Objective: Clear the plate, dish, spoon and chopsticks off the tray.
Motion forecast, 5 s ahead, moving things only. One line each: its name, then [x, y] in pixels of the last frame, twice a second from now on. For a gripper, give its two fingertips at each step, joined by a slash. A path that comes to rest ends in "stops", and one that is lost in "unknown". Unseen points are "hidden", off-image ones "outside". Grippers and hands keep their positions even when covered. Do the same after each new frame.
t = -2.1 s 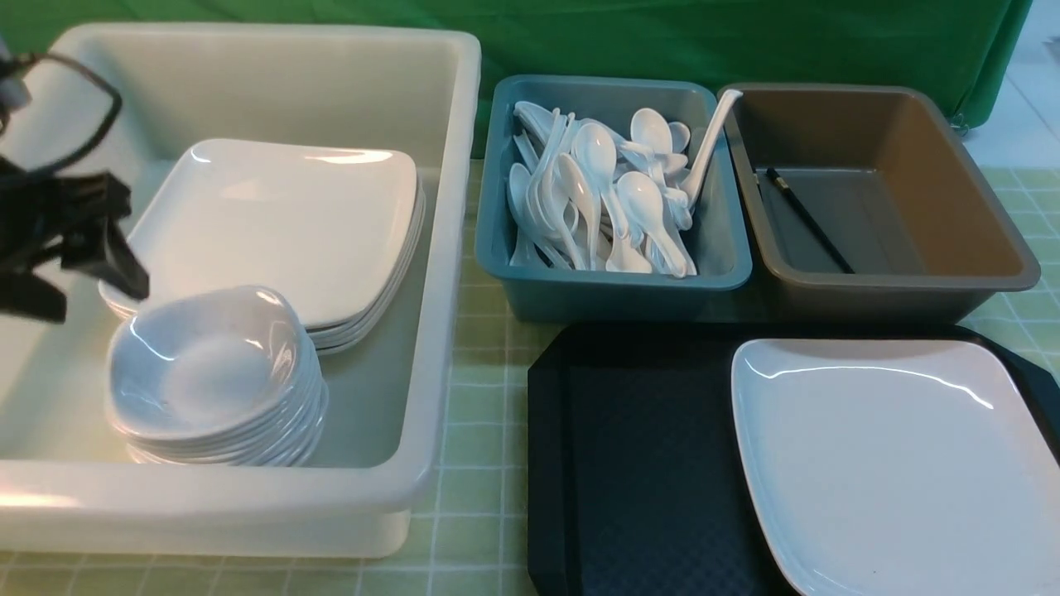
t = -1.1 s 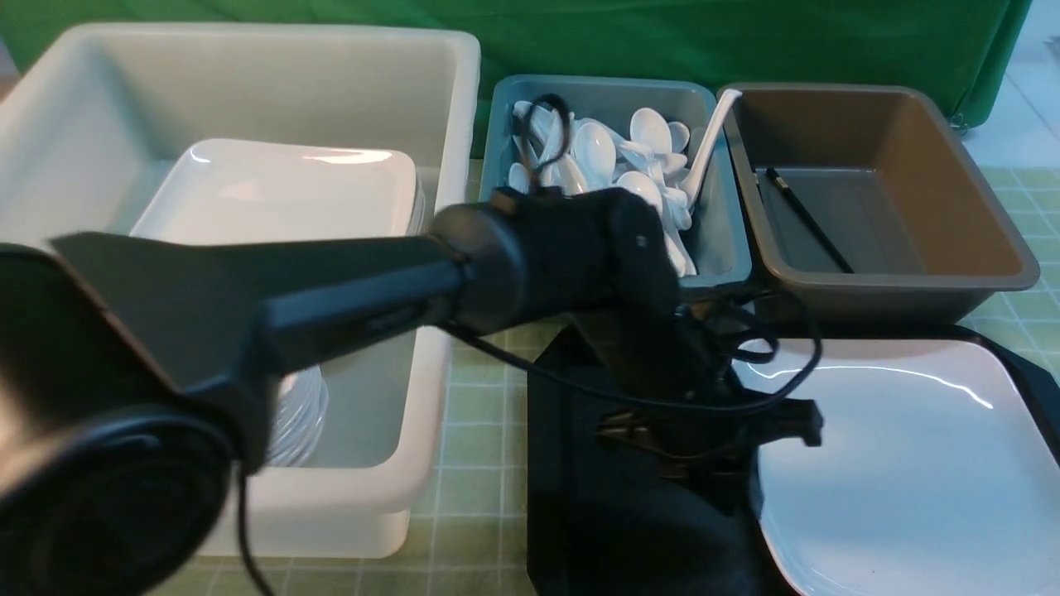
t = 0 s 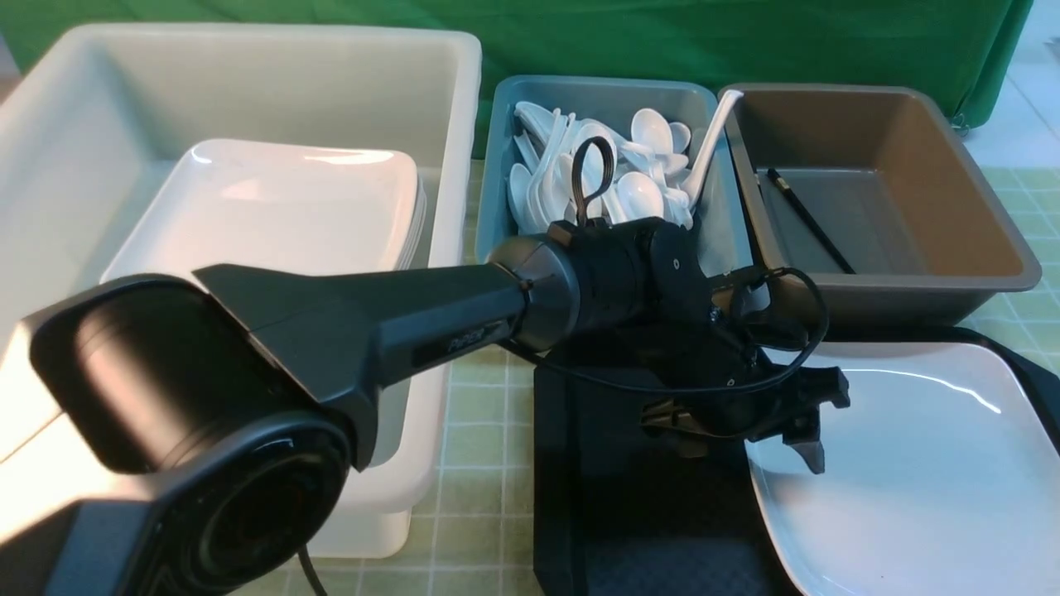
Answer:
white square plate: [926, 475] [959, 482] [734, 354] [510, 227] [285, 99] [195, 118] [240, 150] [237, 190] [235, 195] [243, 220] [267, 230]
black serving tray: [823, 475] [850, 477] stops
robot's left gripper: [761, 473]/[820, 466] [794, 471]/[799, 470] [781, 368]/[785, 368] [598, 128]/[602, 127] [153, 26]/[155, 24] [54, 44]/[57, 43] [123, 111]/[125, 110] [112, 169]/[114, 169] [118, 176]/[123, 176] [144, 172]/[150, 174] [133, 176]/[172, 184]

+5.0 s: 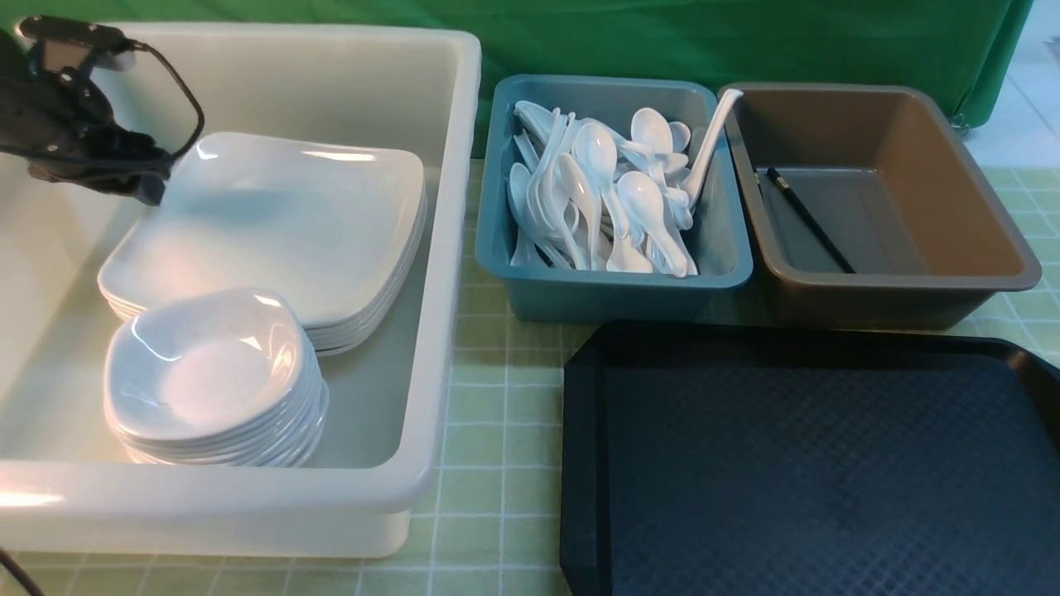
robot's left gripper: [133, 176]/[172, 184] [107, 101]/[145, 99] [64, 5]/[65, 5] [63, 0]/outside outside outside outside outside outside outside [18, 530]/[19, 530]

